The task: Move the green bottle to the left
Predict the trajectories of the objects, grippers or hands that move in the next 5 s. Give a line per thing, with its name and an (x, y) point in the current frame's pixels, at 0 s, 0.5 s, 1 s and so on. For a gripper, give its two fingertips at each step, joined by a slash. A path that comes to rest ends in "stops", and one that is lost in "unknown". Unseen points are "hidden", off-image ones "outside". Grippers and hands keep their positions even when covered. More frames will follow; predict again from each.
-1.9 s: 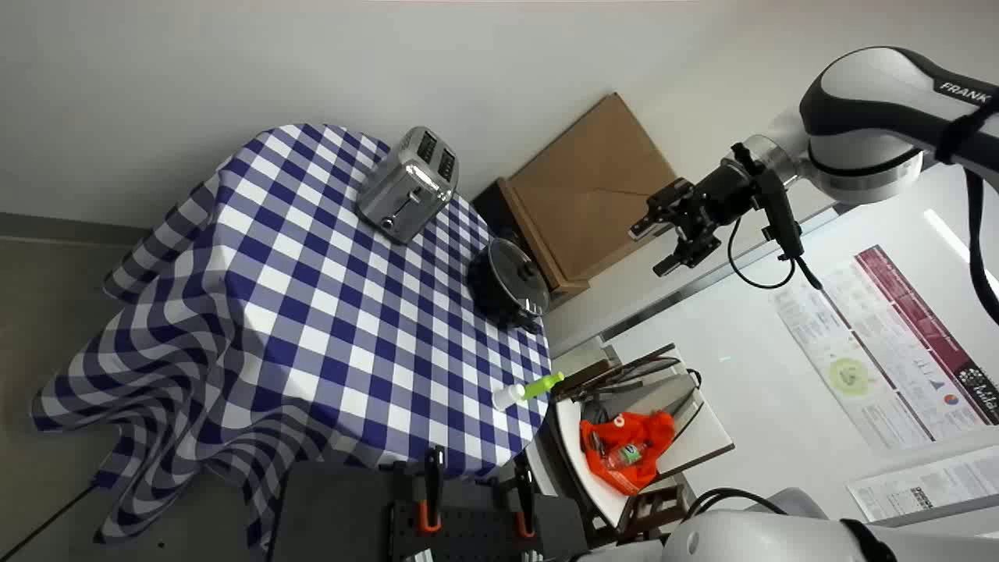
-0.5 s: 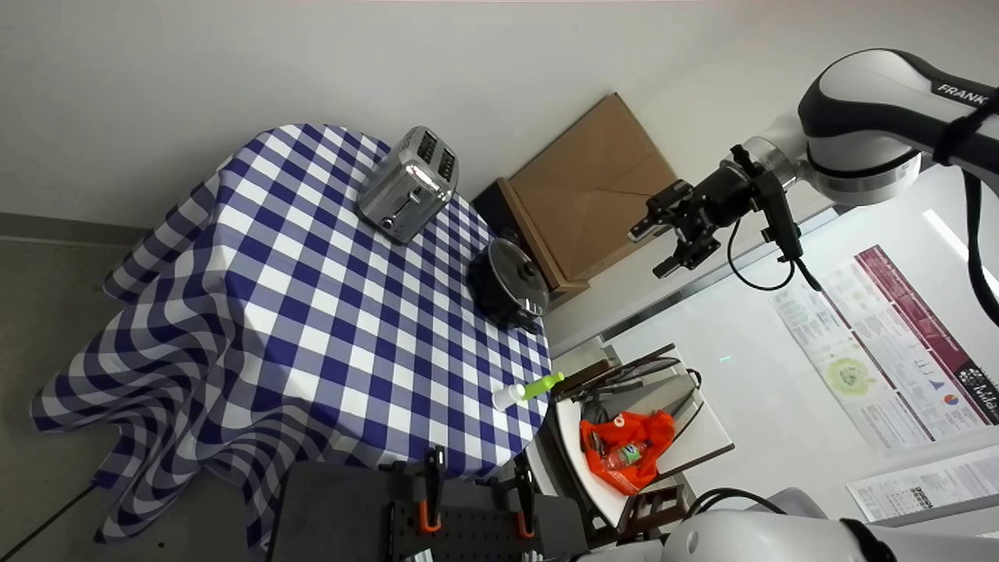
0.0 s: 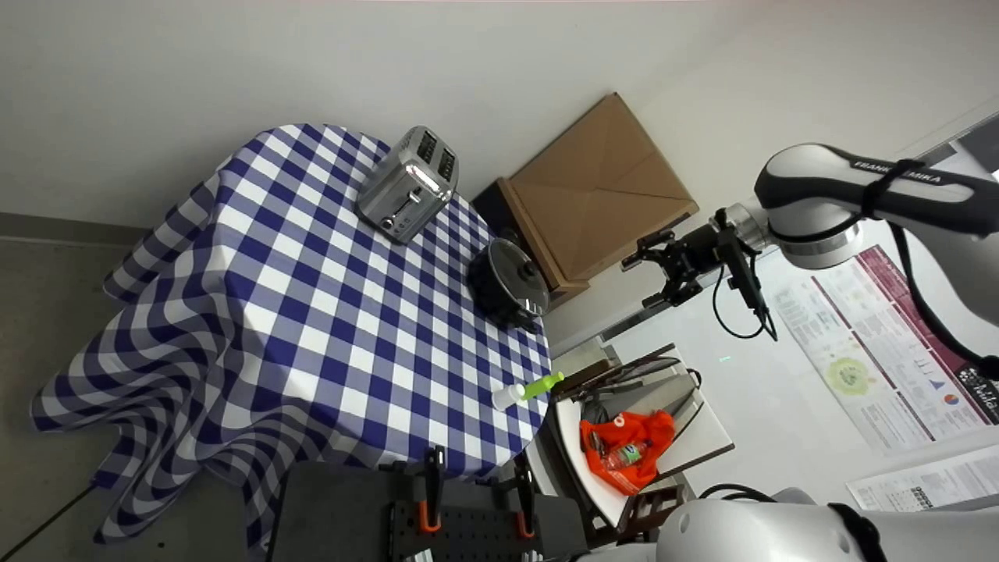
green bottle: (539, 387) (539, 387) (539, 387) (539, 387) (539, 387) (539, 387) (539, 387) (539, 387) (540, 376) (549, 326) (507, 260)
gripper: (643, 305)/(621, 272) (618, 335)/(598, 302) (600, 363)/(579, 331) (594, 390)/(573, 359) (586, 393)/(564, 364) (578, 389)/(555, 362) (568, 391)/(545, 365) (558, 390)/(541, 372) (548, 384)/(540, 376) (561, 333)/(554, 325) (527, 256)/(519, 247)

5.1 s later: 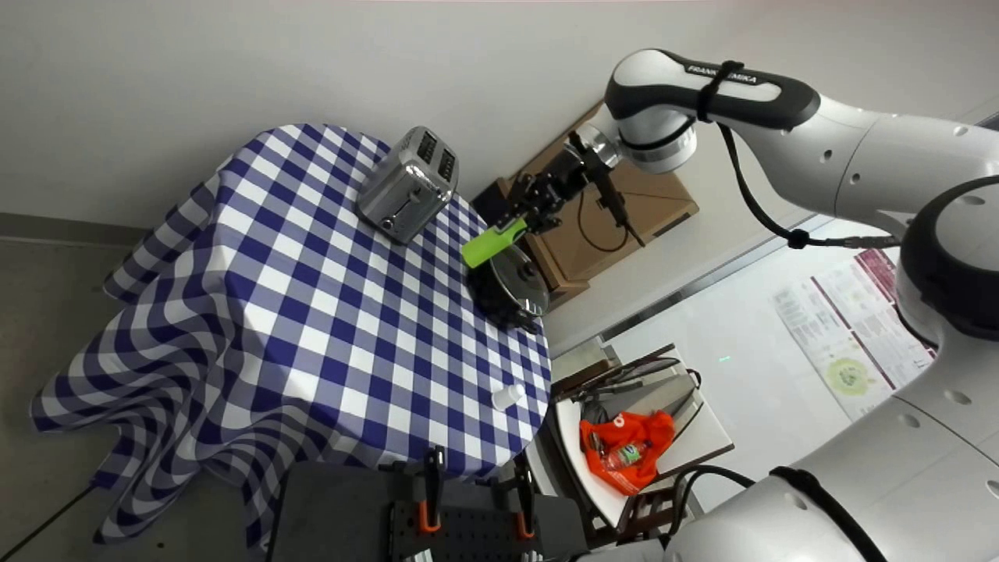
green bottle: (492, 242) (452, 233) (412, 225) (372, 218) (337, 228) (322, 244) (312, 240) stops
gripper: (506, 243)/(497, 234) (447, 231)/(435, 225) (413, 224)/(400, 218) (388, 216)/(375, 209) (352, 224)/(337, 220) (337, 242)/(322, 241) (328, 233)/(313, 232) (328, 234)/(312, 233) (333, 234)/(308, 232) (345, 221)/(297, 212) (400, 201)/(359, 178)

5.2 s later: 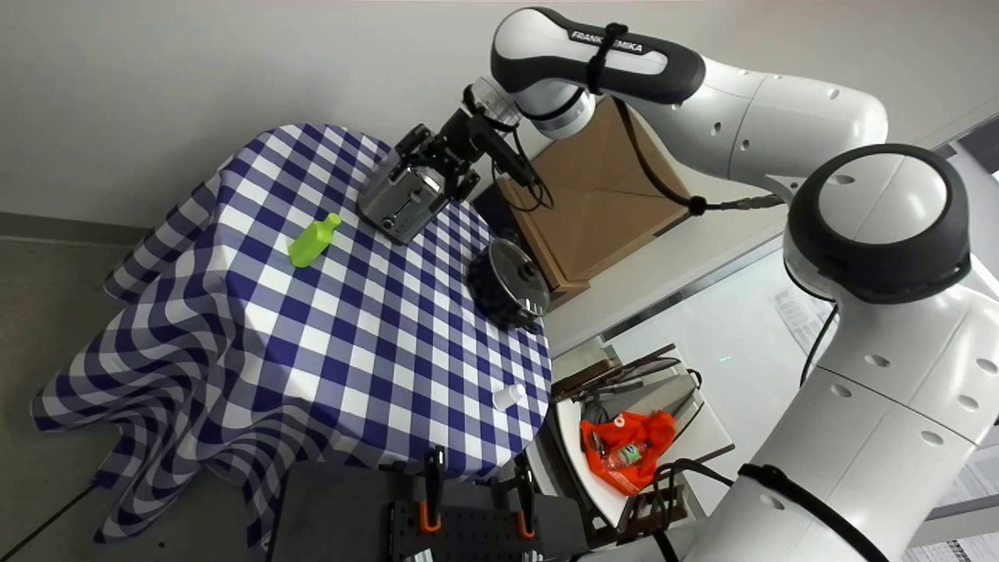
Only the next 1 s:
gripper: (432, 212)/(394, 187) (505, 260)/(474, 235) (543, 297)/(514, 274)

